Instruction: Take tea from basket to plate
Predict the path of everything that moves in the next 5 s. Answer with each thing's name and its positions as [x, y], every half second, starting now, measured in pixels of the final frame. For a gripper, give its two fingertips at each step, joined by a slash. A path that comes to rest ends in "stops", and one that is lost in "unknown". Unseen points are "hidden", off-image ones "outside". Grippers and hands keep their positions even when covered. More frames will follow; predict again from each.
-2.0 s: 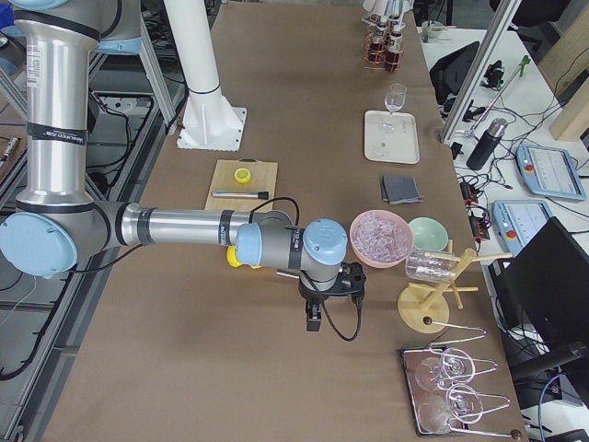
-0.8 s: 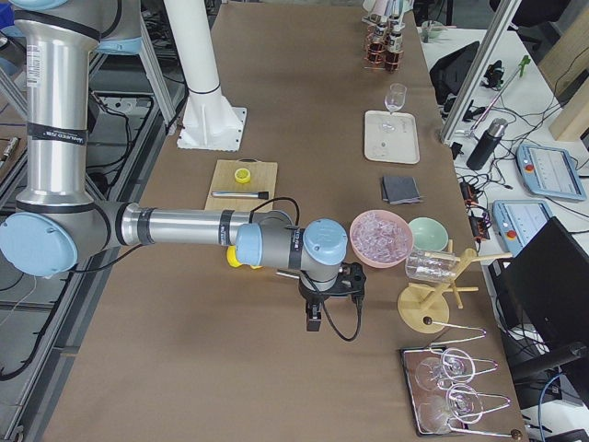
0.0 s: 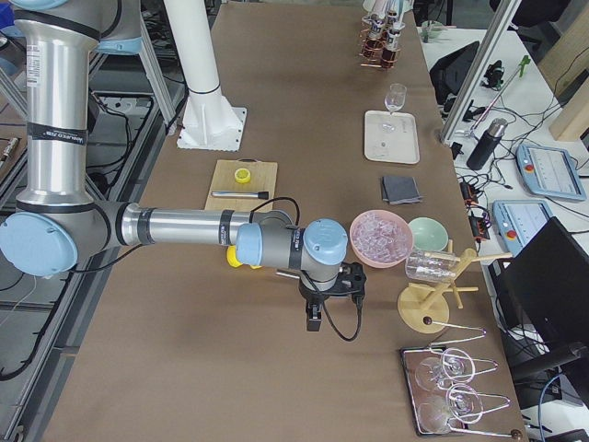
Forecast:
tea bottle with white cap: [390, 46] [383, 53] [377, 61] [357, 79] [336, 99] [320, 113] [312, 121] stops
copper wire basket: [380, 41] [372, 47] [365, 54] [345, 71] [323, 90] [307, 103] [299, 111] [298, 115] stops
tea bottle with white cap: [373, 38] [364, 44] [355, 50] [335, 66] [314, 85] [299, 97] [291, 106] hidden hidden hidden hidden
tea bottle with white cap: [387, 32] [381, 37] [374, 42] [355, 57] [335, 75] [322, 87] [314, 95] hidden hidden hidden hidden
robot's left gripper: outside outside outside [361, 15]/[356, 16] [337, 35]/[331, 36] [319, 52]/[314, 53] [312, 60]/[306, 60] [310, 61]/[305, 62] stops
robot's right gripper: [311, 291]/[311, 324] [311, 291]/[311, 324] [311, 291]/[311, 324] [311, 290]/[311, 323] [310, 288]/[311, 321] [327, 251]/[332, 281] [351, 171]/[364, 191] [347, 124]/[360, 144] [333, 101]/[347, 119] [321, 97]/[334, 114] [313, 95]/[326, 111]

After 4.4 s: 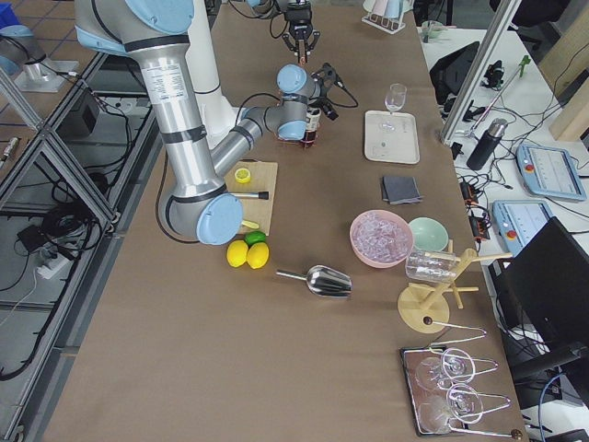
tea bottle with white cap: [310, 125] [310, 126] [310, 126] [309, 126] [310, 121] [321, 116] [332, 111] [347, 109] [376, 117] [402, 124] [398, 128]
copper wire basket: [297, 116] [297, 116] [297, 117] [296, 117] [297, 117] [298, 117] [298, 117] [301, 114] [313, 102] [325, 90] [349, 68]
tea bottle with white cap: hidden hidden hidden [287, 112] [287, 112] [287, 112] [288, 112] [291, 109] [303, 96] [315, 83] [340, 63]
tea bottle with white cap: hidden hidden hidden hidden hidden hidden hidden [312, 100] [324, 86] [336, 73] [359, 56]
robot's left gripper: [309, 62]/[304, 63] [308, 64]/[303, 64] [308, 64]/[303, 64] [308, 64]/[302, 65] [308, 64]/[303, 65] [308, 64]/[303, 65] [308, 64]/[303, 65] [309, 63]/[303, 64] [318, 53]/[312, 54] [338, 30]/[332, 31] [363, 9]/[358, 10]
robot's right gripper: [322, 97]/[335, 114] [314, 95]/[327, 112] [307, 94]/[320, 111] [306, 98]/[318, 112] [313, 102]/[318, 108] [320, 81]/[325, 87] [329, 68]/[334, 75] [358, 87]/[363, 93] [393, 101]/[398, 107] [408, 98]/[414, 104] [403, 105]/[408, 111]

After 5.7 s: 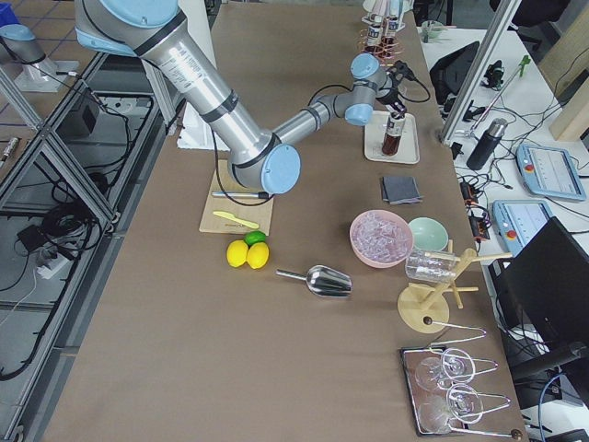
robot's right gripper: [398, 108]/[403, 113] [394, 106]/[402, 113] [389, 102]/[403, 116] [395, 100]/[409, 113] [402, 102]/[416, 118] [381, 174]/[389, 195] [344, 242]/[348, 267] [330, 266]/[329, 296] [325, 273]/[322, 304] [325, 267]/[320, 298] [321, 260]/[315, 290]

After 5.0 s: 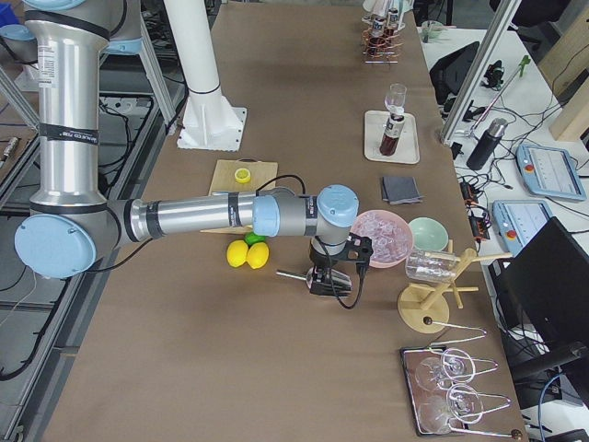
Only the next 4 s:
robot's right gripper: [321, 260]/[315, 290] [317, 264]/[310, 293] [313, 267]/[306, 296] [310, 270]/[302, 300] stops

